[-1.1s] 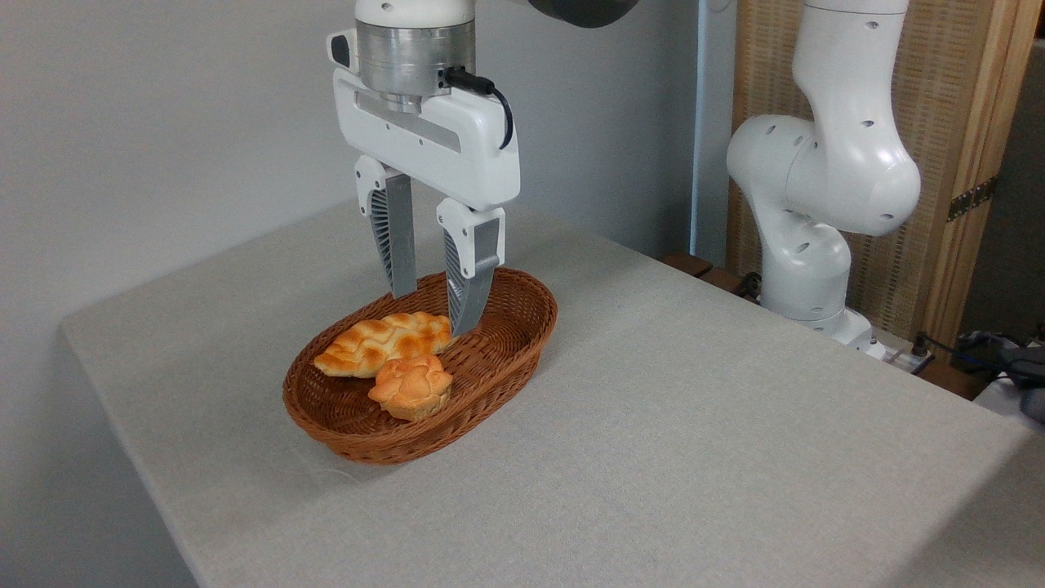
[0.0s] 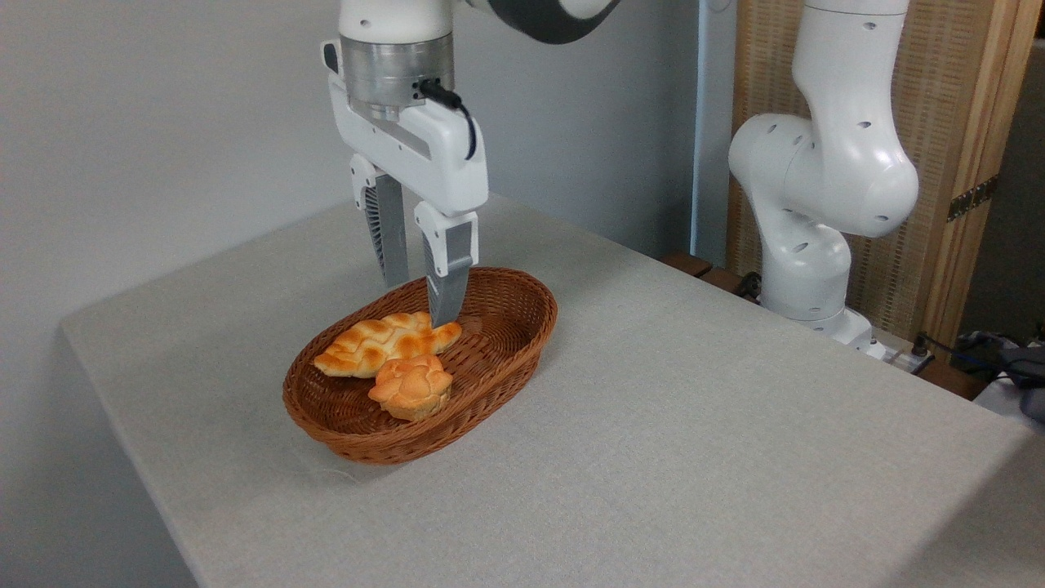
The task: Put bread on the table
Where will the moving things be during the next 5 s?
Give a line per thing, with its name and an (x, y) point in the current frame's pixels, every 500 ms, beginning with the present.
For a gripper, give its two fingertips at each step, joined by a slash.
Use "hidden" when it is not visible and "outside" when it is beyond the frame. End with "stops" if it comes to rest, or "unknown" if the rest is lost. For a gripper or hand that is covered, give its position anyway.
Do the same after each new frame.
round orange bread muffin: (411, 387) (411, 387) (411, 387) (410, 387) (410, 385) (410, 389) (403, 385) (419, 390) (435, 394) (459, 424) (484, 466)
robot gripper: (395, 286)/(442, 325) (394, 317)/(428, 359) (408, 349)/(439, 392) (408, 371)/(439, 415) (407, 372)/(436, 418) (411, 381)/(429, 405) (408, 376)/(421, 395) (420, 373)/(440, 401) (433, 370)/(459, 406) (453, 396)/(484, 437) (473, 434)/(511, 477)

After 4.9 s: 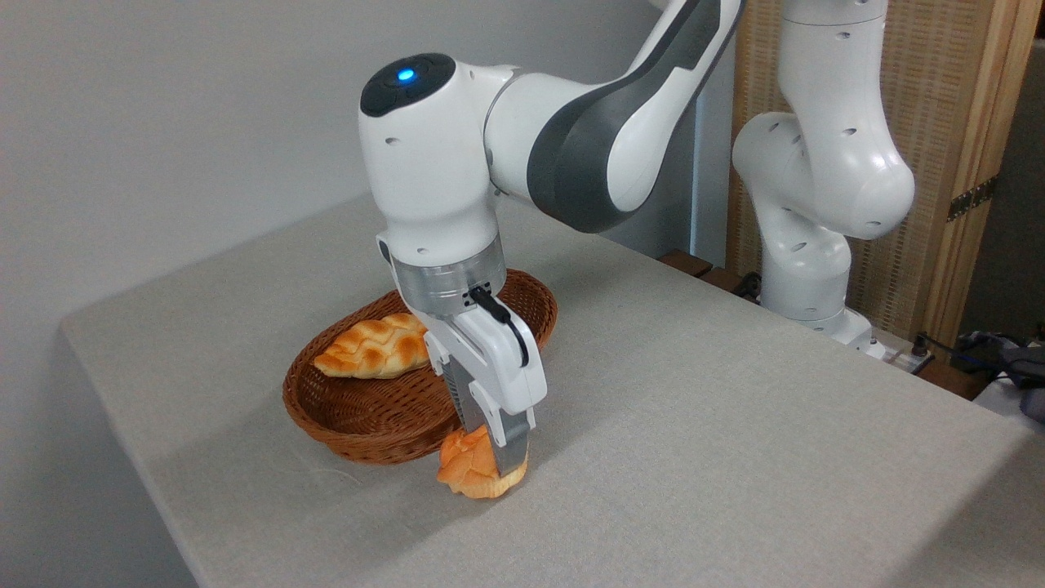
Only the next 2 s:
robot gripper: (473, 433)/(508, 475) (467, 431)/(512, 477) (449, 406)/(495, 453) (420, 365)/(466, 410) (391, 324)/(437, 366)

